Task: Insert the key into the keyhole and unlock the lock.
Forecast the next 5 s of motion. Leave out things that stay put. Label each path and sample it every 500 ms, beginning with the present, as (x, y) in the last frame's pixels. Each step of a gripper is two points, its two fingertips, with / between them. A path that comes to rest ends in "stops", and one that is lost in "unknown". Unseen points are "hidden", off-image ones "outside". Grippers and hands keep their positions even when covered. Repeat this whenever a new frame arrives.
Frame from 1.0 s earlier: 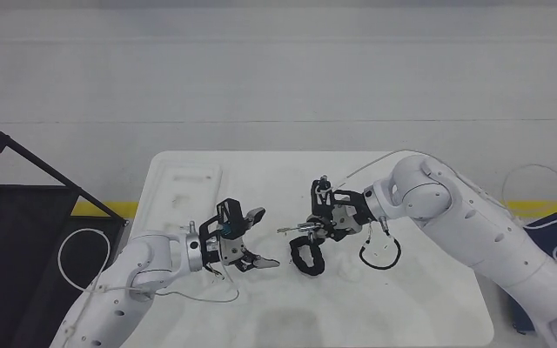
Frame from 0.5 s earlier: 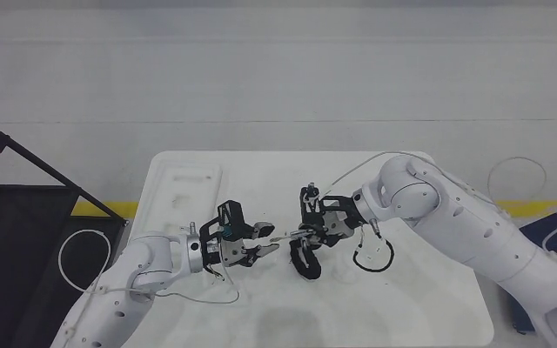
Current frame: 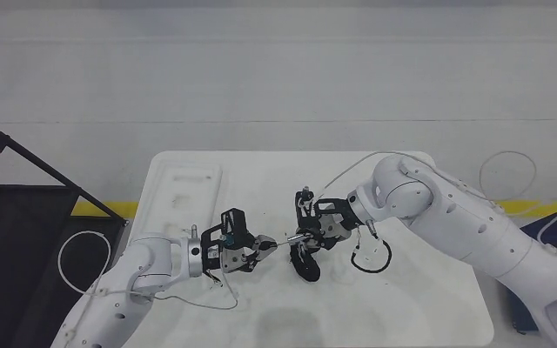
black fabric-covered chain lock: (305, 258) (298, 262) (293, 267) (289, 274) (286, 282) (284, 290) (285, 298) (292, 289) (305, 271) (309, 265) (310, 266)
silver key: (280, 244) (280, 245) (279, 246) (275, 245) (270, 244) (268, 244) (273, 243) (278, 224) (304, 201) (302, 201) (295, 208)
robot's left gripper: (279, 246)/(279, 247) (280, 241)/(281, 242) (282, 242)/(282, 242) (277, 234)/(277, 235) (277, 231)/(277, 231) (272, 227)/(273, 228) (272, 228)/(272, 228) (246, 207)/(277, 239) (199, 178)/(244, 226) (182, 176)/(229, 228) (182, 176)/(229, 228)
robot's right gripper: (300, 243)/(300, 242) (297, 247)/(297, 245) (292, 252)/(292, 251) (289, 258)/(289, 257) (283, 270)/(282, 269) (271, 287)/(271, 286) (270, 287)/(270, 286) (278, 264)/(277, 263) (310, 215)/(309, 215) (294, 233)/(294, 233) (287, 229)/(287, 229)

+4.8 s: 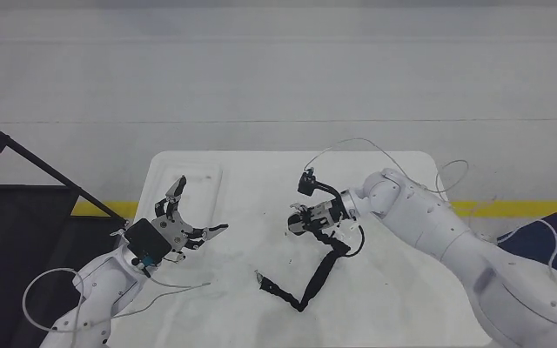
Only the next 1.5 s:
silver key: (296, 206) (294, 210) (300, 197) (296, 184)
robot's right gripper: (288, 229)/(288, 228) (291, 232)/(291, 232) (304, 230)/(313, 215) (310, 205)/(327, 177)

